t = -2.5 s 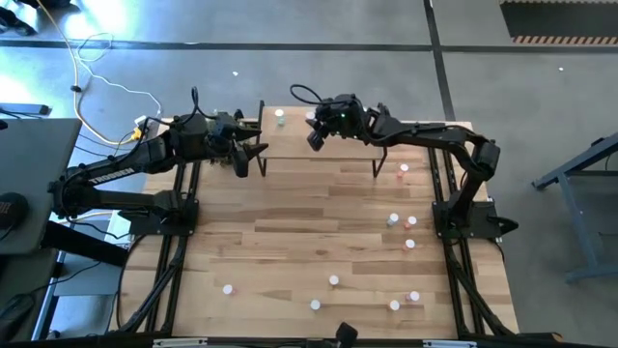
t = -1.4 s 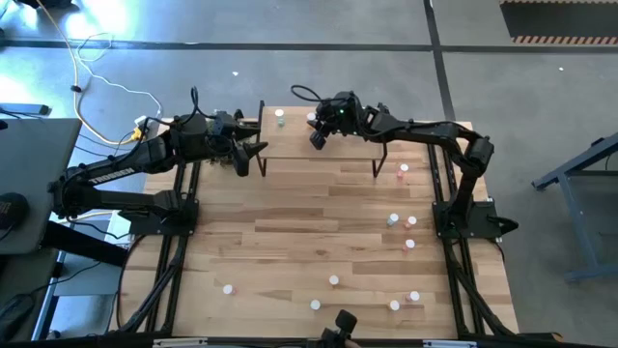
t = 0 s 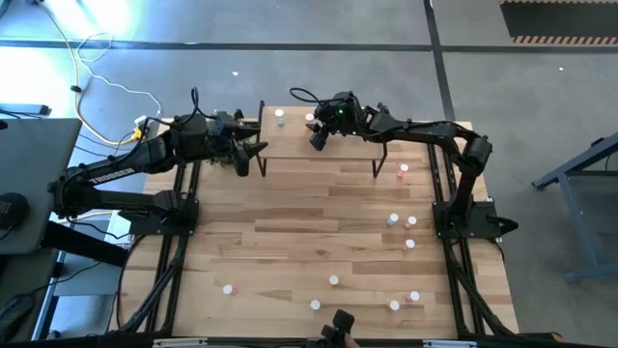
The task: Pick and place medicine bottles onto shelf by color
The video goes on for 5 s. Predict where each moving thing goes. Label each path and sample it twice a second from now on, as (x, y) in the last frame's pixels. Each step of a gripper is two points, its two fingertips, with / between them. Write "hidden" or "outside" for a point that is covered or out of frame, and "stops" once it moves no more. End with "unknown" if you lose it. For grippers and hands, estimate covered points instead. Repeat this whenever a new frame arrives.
robot's left gripper: (261, 131)/(267, 143) (261, 131)/(267, 143) (261, 131)/(267, 143) (261, 131)/(267, 144) (261, 142)/(265, 155) (255, 178)/(255, 193) (258, 200)/(256, 217) (262, 201)/(261, 217) stops
robot's right gripper: (306, 125)/(311, 117) (307, 123)/(313, 115) (308, 120)/(314, 112) (308, 118)/(315, 109) (321, 114)/(328, 105) (333, 156)/(340, 146) (341, 199)/(349, 190) (356, 225)/(365, 218) (357, 271)/(362, 260) (343, 268)/(349, 259) (361, 237)/(371, 228)

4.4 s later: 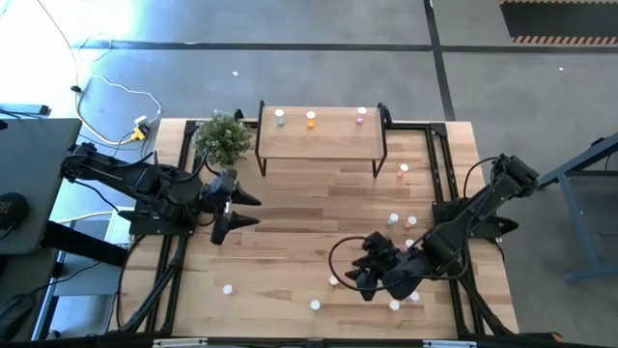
red bottle with white cap: (408, 246) hidden hidden hidden hidden hidden hidden hidden hidden hidden (348, 191)
robot's left gripper: (261, 205)/(260, 221) (261, 205)/(260, 222) (261, 205)/(260, 221) (261, 205)/(260, 221) (261, 204)/(260, 220) (261, 202)/(261, 218) (261, 202)/(261, 218) (261, 201)/(261, 216) (261, 200)/(261, 216) (263, 193)/(263, 209) (265, 185)/(265, 200)
robot's right gripper: (346, 273)/(352, 264) (351, 245)/(360, 235) (390, 229)/(403, 225) (400, 240)/(414, 237) (404, 242)/(417, 241) (404, 244)/(417, 243) (401, 243)/(413, 242) (405, 244)/(412, 243) (404, 247)/(411, 246) (382, 247)/(388, 245) (355, 207)/(361, 205)

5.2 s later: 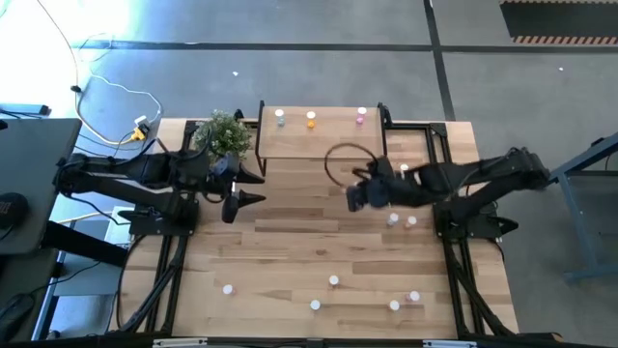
red bottle with white cap: (348, 191) (353, 136) hidden hidden hidden hidden hidden hidden hidden hidden hidden
robot's right gripper: (349, 187)/(355, 185) (350, 130)/(355, 127) (347, 104)/(352, 101) (339, 118)/(341, 113) (336, 125)/(338, 120) stops

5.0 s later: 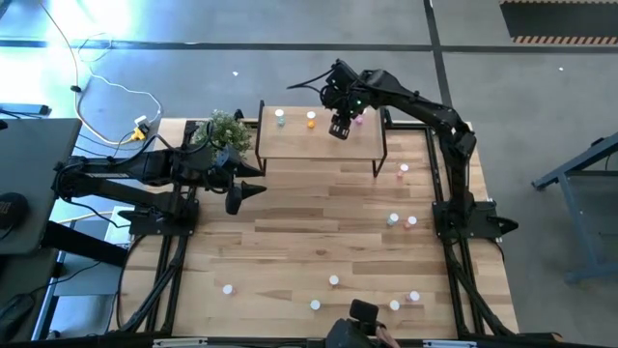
robot's left gripper: (264, 174)/(266, 188) (264, 175)/(266, 188) (263, 169)/(267, 183) (261, 138)/(268, 151) (257, 120)/(264, 133) (258, 110)/(266, 122) stops
robot's right gripper: (334, 123)/(337, 115) (332, 121)/(336, 112) (335, 101)/(340, 92) (360, 91)/(367, 85) (365, 105)/(372, 101) (363, 103)/(373, 98) (359, 113)/(367, 104) (356, 117)/(362, 107) (356, 118)/(362, 110) (357, 116)/(361, 111) (361, 118)/(365, 114)

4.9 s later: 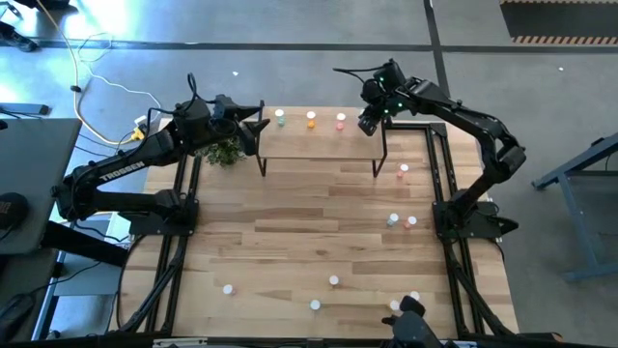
robot's left gripper: (261, 109)/(269, 120) (261, 109)/(269, 120) (261, 109)/(269, 120) (261, 109)/(269, 120) (261, 109)/(269, 120) (264, 115)/(271, 127) (267, 141)/(270, 154) (270, 163)/(272, 177) (275, 196)/(274, 212) (290, 237)/(287, 255) (302, 266)/(297, 285)
robot's right gripper: (360, 118)/(363, 114) (362, 121)/(365, 117) (364, 122)/(368, 116) (362, 124)/(369, 115) (360, 118)/(367, 108) (360, 105)/(369, 96) (349, 154)/(356, 146) (356, 183)/(365, 175) (358, 191)/(367, 181) (356, 186)/(365, 176) (342, 168)/(352, 161)

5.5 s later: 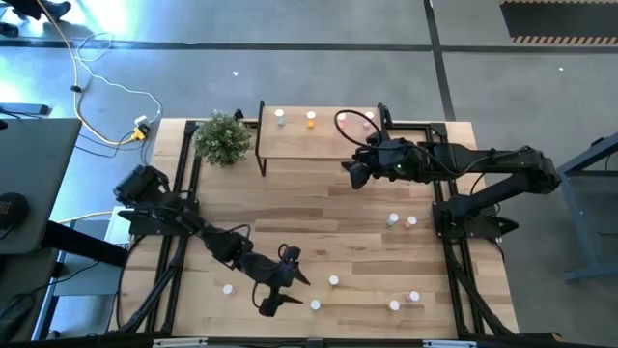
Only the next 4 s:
teal bottle with white cap: (315, 305) (315, 305) (315, 305) (315, 305) (316, 304) (318, 298) (319, 286) (306, 233) (294, 179)
robot's left gripper: (309, 286)/(302, 303) (313, 295)/(306, 311) (318, 298)/(312, 314) (321, 299)/(315, 315) (320, 302)/(317, 311) (320, 305)/(317, 312) (326, 289)/(324, 297) (328, 237)/(327, 245) (305, 170)/(307, 178)
robot's right gripper: (342, 163)/(352, 157) (342, 164)/(352, 157) (342, 164)/(352, 157) (342, 164)/(352, 158) (343, 164)/(352, 158) (343, 164)/(353, 158) (342, 164)/(352, 157) (351, 146)/(359, 139) (367, 138)/(374, 129)

